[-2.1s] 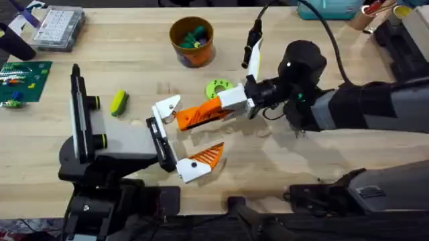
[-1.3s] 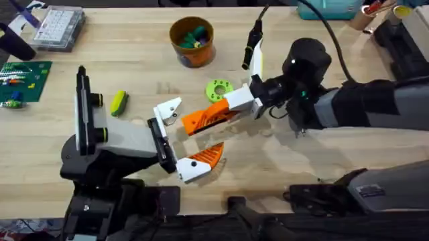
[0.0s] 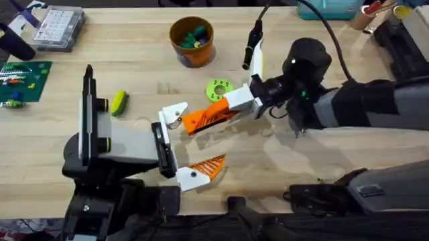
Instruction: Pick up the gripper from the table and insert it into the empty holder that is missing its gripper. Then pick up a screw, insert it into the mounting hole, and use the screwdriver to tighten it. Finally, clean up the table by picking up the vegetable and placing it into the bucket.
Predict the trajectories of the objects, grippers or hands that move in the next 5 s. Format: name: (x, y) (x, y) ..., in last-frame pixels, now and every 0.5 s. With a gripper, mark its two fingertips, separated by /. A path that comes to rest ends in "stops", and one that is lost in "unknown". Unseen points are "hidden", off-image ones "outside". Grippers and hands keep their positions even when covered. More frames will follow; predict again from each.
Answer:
robot's right gripper: (208, 117)/(208, 117) (209, 119)/(209, 119) (205, 120)/(205, 120) (204, 120)/(204, 120) (205, 120)/(205, 120) (204, 120)/(204, 120) (204, 120)/(204, 120) (205, 120)/(205, 120) (204, 118)/(204, 118) (201, 116)/(201, 116) (200, 114)/(200, 114)

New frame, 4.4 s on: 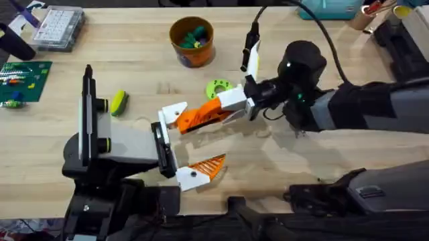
orange gripper finger: (194, 119) (193, 118) (193, 118) (193, 118) (193, 116) (189, 115) stops
robot's right gripper: (202, 116)/(202, 116) (200, 114)/(200, 114) (200, 114)/(200, 114) (200, 114)/(200, 114) (201, 112)/(201, 112) (196, 112)/(196, 112) (190, 110)/(190, 110) (190, 110)/(190, 110) (190, 110)/(190, 110) (190, 110)/(190, 110) (185, 105)/(191, 119)

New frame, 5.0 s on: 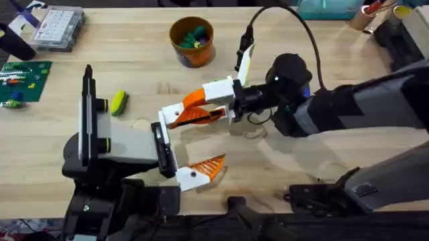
robot's right gripper: (185, 105)/(191, 119) (187, 102)/(193, 117) (218, 71)/(221, 91) (237, 73)/(253, 86) (230, 81)/(255, 69) (229, 94)/(253, 78) (224, 97)/(246, 80) (215, 102)/(237, 84) (213, 103)/(234, 86) (215, 105)/(233, 91) (217, 104)/(230, 92)

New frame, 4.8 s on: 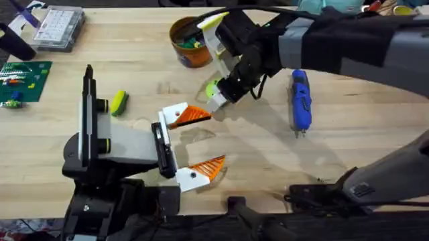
small black screw: hidden hidden hidden hidden hidden hidden hidden (224, 59) (212, 56) hidden hidden
robot's right gripper: (216, 105)/(233, 91) (216, 103)/(227, 93) (219, 102)/(226, 96) (220, 100)/(224, 96) (222, 98)/(222, 98) (222, 98)/(222, 98) (220, 87)/(220, 87) (225, 50)/(225, 50) (215, 48)/(215, 48) (180, 69)/(180, 69) (166, 87)/(166, 87)

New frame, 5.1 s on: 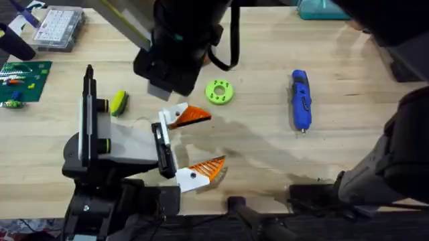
robot's right gripper: (165, 88)/(165, 88) (170, 95)/(170, 95) (169, 100)/(169, 100) (172, 104)/(172, 104) (172, 105)/(172, 105) (172, 108)/(172, 108) stops

